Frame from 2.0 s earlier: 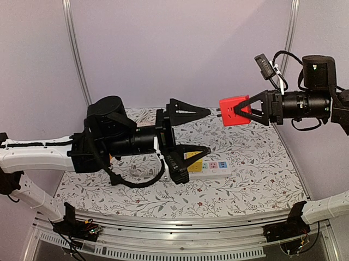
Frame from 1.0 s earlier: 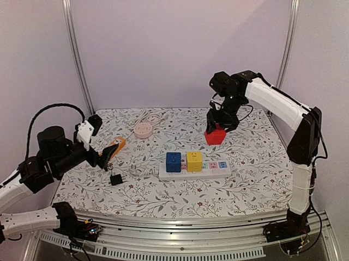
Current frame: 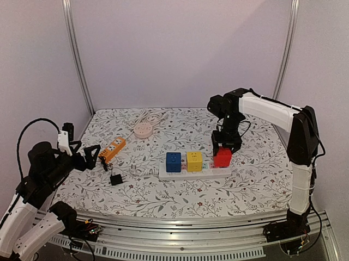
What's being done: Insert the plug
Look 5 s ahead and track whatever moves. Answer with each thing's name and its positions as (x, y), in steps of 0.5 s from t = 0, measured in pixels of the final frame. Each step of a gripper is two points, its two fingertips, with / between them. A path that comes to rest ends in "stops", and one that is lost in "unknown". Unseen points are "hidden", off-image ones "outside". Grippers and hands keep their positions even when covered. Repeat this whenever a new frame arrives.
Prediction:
red cube plug: (222, 157) (215, 156) (216, 158) (216, 160) stops
robot's left gripper: (81, 142)/(100, 146) (81, 142)/(99, 146) (81, 142)/(99, 146) (81, 142)/(99, 145) (81, 142)/(99, 145) (81, 142)/(99, 145) (81, 142)/(99, 146) (91, 144)/(108, 152) (140, 144)/(145, 166) (159, 153)/(161, 175) (162, 153)/(165, 175)
robot's right gripper: (215, 155)/(228, 155) (208, 153)/(221, 153) (209, 156)/(222, 155) (210, 158)/(223, 158) (209, 155)/(221, 154) (208, 157)/(221, 156) (209, 159)/(222, 156) (208, 159)/(221, 156) (210, 161)/(222, 157) (209, 162)/(221, 158) (209, 164)/(221, 160)

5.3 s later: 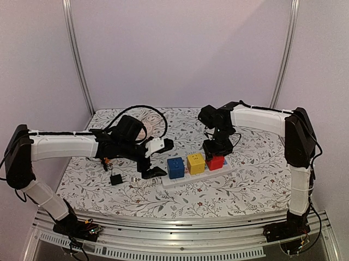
red cube plug: (214, 161) (214, 161) (214, 161) (213, 160) (214, 159) (214, 160) (228, 157) (262, 148) (270, 147) stops
white power strip: (196, 173) (196, 173) (196, 173) (195, 173) (195, 173) (195, 172) (208, 165) (246, 148) (255, 146) stops
blue cube plug: (176, 168) (175, 168) (175, 168) (175, 168) (174, 168) (174, 168) (189, 156) (234, 131) (245, 128) (245, 128) hidden
yellow cube plug: (196, 164) (195, 164) (195, 164) (194, 164) (194, 164) (195, 164) (208, 157) (247, 140) (257, 137) stops
orange power strip: (112, 150) (112, 150) (112, 150) (112, 150) (112, 150) (112, 150) (112, 150) (112, 150) (112, 150) (112, 150) (123, 156)
robot's left gripper: (163, 152)/(166, 174) (161, 145)/(165, 168) (155, 142)/(158, 166) (126, 134)/(136, 153) (110, 142)/(123, 158) (109, 143)/(122, 159) (109, 142)/(122, 158) (107, 141)/(121, 156) (100, 131)/(114, 144) (103, 142)/(115, 152) (105, 148)/(115, 157)
robot's right gripper: (209, 163)/(221, 160) (207, 161)/(221, 158) (204, 156)/(224, 151) (200, 164)/(203, 144) (195, 174)/(188, 155) (193, 170)/(190, 159) (204, 164)/(204, 153) (247, 141)/(254, 134) (251, 144)/(263, 133) (245, 122)/(260, 110) (240, 125)/(254, 110)

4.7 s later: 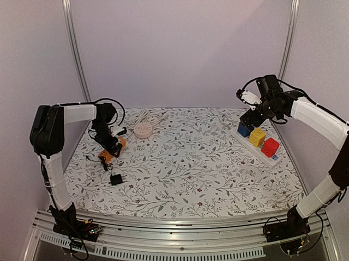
orange power strip: (112, 150) (131, 160) (153, 171) (168, 177) stops
black plug adapter: (116, 180) (116, 181) (117, 182) (117, 182) (117, 182) (117, 182) (118, 177) (131, 163) (143, 158) (147, 160) (148, 157)
round pink socket: (143, 130) (152, 133) (158, 135) hidden (165, 135) stops
robot's left gripper: (105, 146)/(117, 156) (111, 152)/(116, 156) (160, 173)/(162, 181) (164, 172)/(165, 189) (120, 165)/(123, 178) (112, 174)/(118, 187) (115, 180)/(117, 183) (132, 152)/(132, 157) (146, 156)/(143, 162) (149, 161)/(146, 166) (148, 165)/(144, 171)
robot's right gripper: (242, 123)/(257, 110) (236, 126)/(251, 110) (230, 137)/(245, 120) (231, 135)/(247, 118) (225, 134)/(242, 118) (222, 135)/(240, 120) (223, 134)/(241, 120) (203, 168)/(206, 136) (164, 177)/(154, 148) (148, 169)/(141, 150) (145, 168)/(142, 160)

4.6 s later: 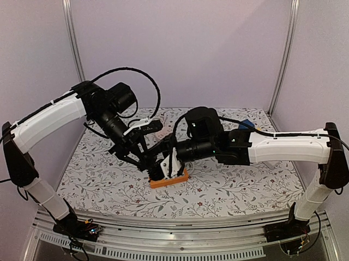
black plug adapter: (147, 161) (149, 155) (150, 141) (148, 133) (149, 132) (150, 130) (154, 129) (153, 152) (159, 168) (165, 172) (169, 172)
robot's left gripper: (149, 161)/(146, 167) (150, 160)/(142, 173) (118, 128)/(114, 150) (135, 119)/(135, 147) (143, 120)/(142, 143) (147, 123)/(146, 138) (148, 125)/(148, 131) (150, 150)/(151, 155) (158, 166)/(159, 170) (168, 173)/(169, 177) (168, 166)/(168, 171)
robot's right gripper: (146, 167)/(141, 154) (145, 166)/(142, 158) (146, 146)/(148, 139) (147, 138)/(149, 130) (147, 137)/(149, 128) (147, 137)/(149, 128) (150, 140)/(156, 119) (189, 127)/(209, 106) (216, 137)/(236, 119) (227, 141)/(247, 122) (224, 143)/(244, 124)

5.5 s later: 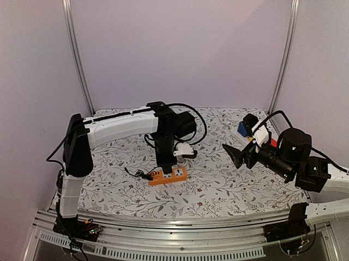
black plug adapter: (167, 168) (167, 171) (167, 171) (165, 173) (165, 174) (165, 174) (164, 174) stops
robot's left gripper: (165, 163)/(166, 168) (165, 166)/(166, 170) (165, 167)/(166, 171) (164, 168)/(164, 173) (162, 171)/(162, 176) (163, 172)/(164, 177) (162, 174)/(162, 178) (159, 178)/(159, 186) (156, 179)/(156, 192) (159, 164)/(159, 180) (123, 137)/(129, 149)
robot's right gripper: (223, 144)/(243, 125) (225, 143)/(245, 124) (225, 144)/(245, 124) (225, 144)/(245, 124) (225, 144)/(245, 124) (224, 146)/(244, 125) (224, 146)/(244, 125) (224, 146)/(244, 125) (226, 144)/(245, 124) (226, 140)/(246, 119) (209, 132)/(226, 114)

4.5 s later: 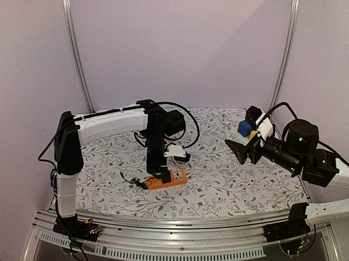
black plug adapter: (166, 177) (166, 177) (166, 177) (166, 177) (166, 177) (167, 178) (169, 187) (173, 194) stops
robot's left gripper: (159, 162)/(159, 178) (115, 138)/(123, 148) (94, 148)/(106, 159) (95, 147)/(107, 158) (96, 148)/(108, 158) (99, 149)/(109, 159) (105, 145)/(113, 158) (138, 164)/(140, 181) (143, 171)/(142, 190) (138, 168)/(138, 187) (134, 165)/(135, 183)
robot's right gripper: (226, 140)/(245, 119) (204, 128)/(222, 113) (179, 148)/(190, 141) (175, 163)/(185, 155) (179, 162)/(185, 157) (187, 159)/(193, 156) (199, 143)/(205, 141) (195, 154)/(205, 152) (197, 168)/(202, 149) (189, 189)/(184, 171) (184, 185)/(182, 176)

